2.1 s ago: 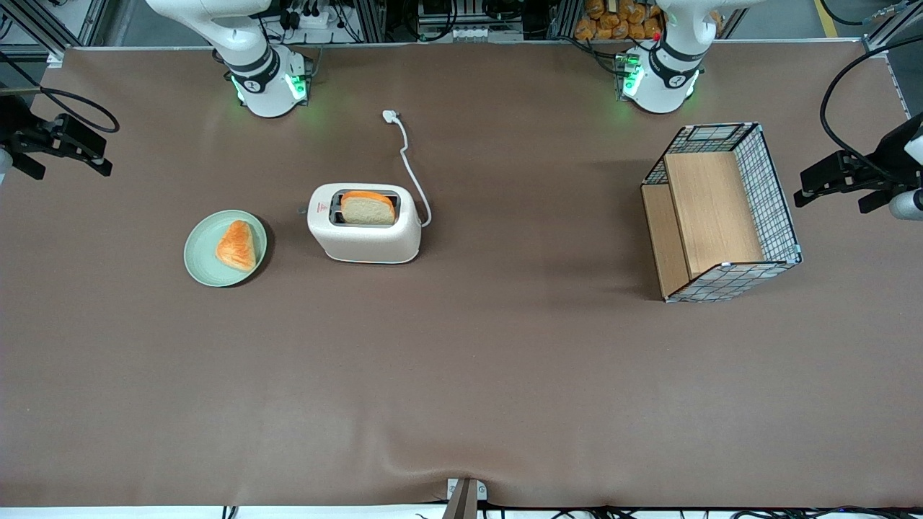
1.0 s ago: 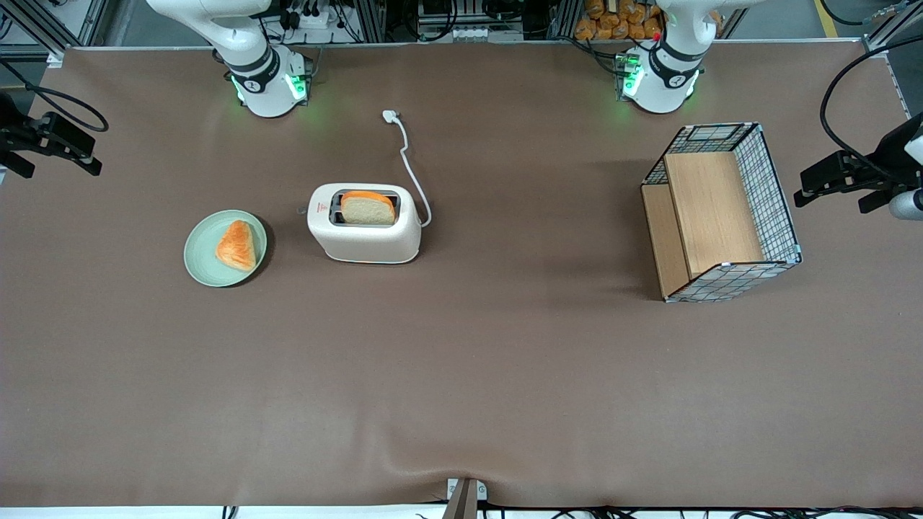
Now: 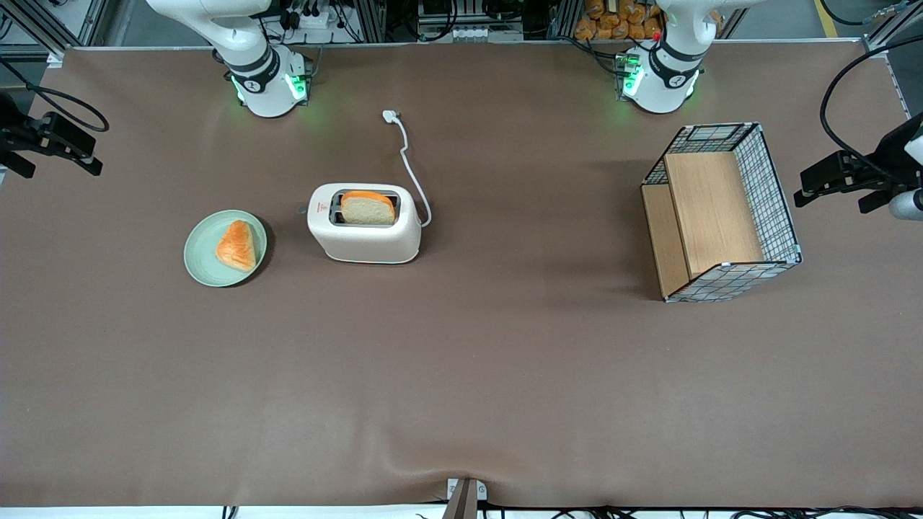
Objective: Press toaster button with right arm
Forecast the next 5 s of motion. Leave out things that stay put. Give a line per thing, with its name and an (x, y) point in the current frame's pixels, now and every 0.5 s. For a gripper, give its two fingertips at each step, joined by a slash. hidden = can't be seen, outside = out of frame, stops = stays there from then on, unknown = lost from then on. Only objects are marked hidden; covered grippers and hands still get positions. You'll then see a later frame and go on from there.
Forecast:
gripper: (36, 173)/(97, 170) (42, 174)/(102, 171) (85, 180)/(115, 177) (179, 186)/(180, 186) (234, 194)/(235, 194) (265, 188)/(265, 188) (275, 192)/(275, 192) (285, 200)/(285, 200) (294, 208)/(294, 207) (298, 209)/(298, 209) (305, 211)/(305, 211)

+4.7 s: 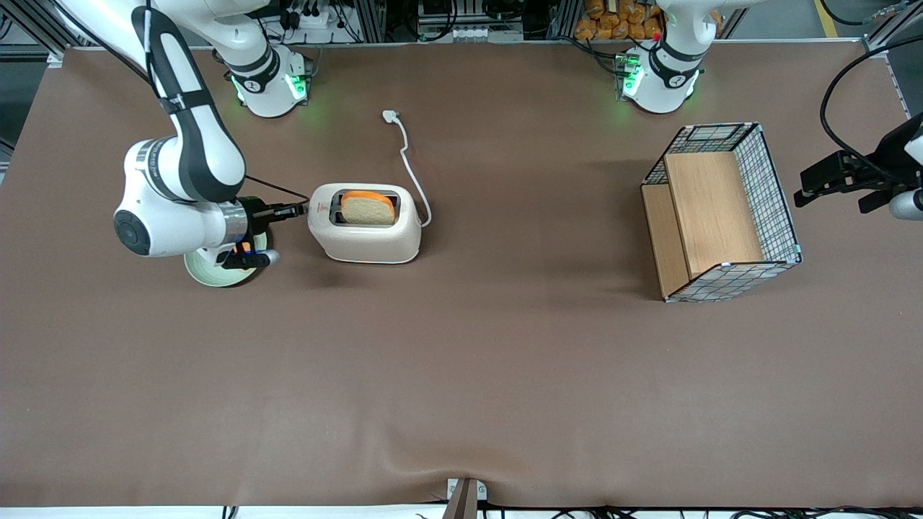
gripper: (300, 208)/(300, 208) (306, 212)/(306, 212) (307, 213)/(307, 213) (308, 215)/(308, 215) (310, 217)/(310, 217) (311, 220)/(312, 220) (309, 218)/(310, 218) (247, 218)/(248, 218) (174, 216)/(178, 217) (109, 198)/(141, 199) (36, 181)/(92, 179)

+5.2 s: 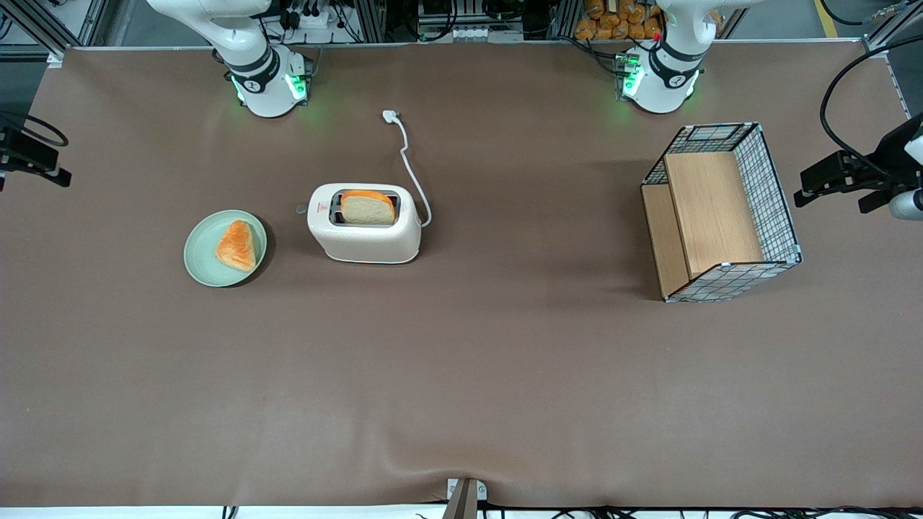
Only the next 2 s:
gripper: (6, 186)/(67, 181) (5, 189)/(67, 184) (55, 180)/(114, 177) (61, 173)/(120, 170) (56, 172)/(115, 169)

